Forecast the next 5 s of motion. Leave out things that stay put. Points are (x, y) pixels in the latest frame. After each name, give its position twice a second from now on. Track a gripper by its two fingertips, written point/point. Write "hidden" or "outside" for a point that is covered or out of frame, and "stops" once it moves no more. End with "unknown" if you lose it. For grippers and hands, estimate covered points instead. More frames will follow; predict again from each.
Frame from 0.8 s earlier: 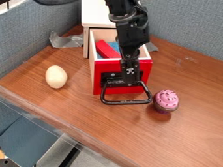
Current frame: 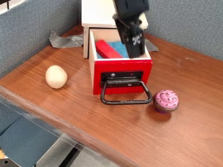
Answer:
black robot gripper: (125, 43)/(137, 56) (117, 42)/(136, 55) (115, 44)/(139, 55) (113, 41)/(136, 52) (111, 38)/(133, 50) (101, 37)/(127, 43) (100, 46)/(127, 51) (101, 57)/(128, 59) (104, 63)/(131, 63) (107, 62)/(133, 61) (108, 60)/(133, 58)

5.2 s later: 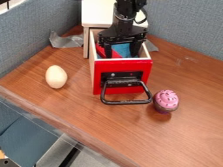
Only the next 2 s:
black robot gripper: (109, 59)/(133, 57) (108, 55)/(131, 50) (103, 41)/(128, 37) (92, 49)/(119, 45) (86, 53)/(113, 51)

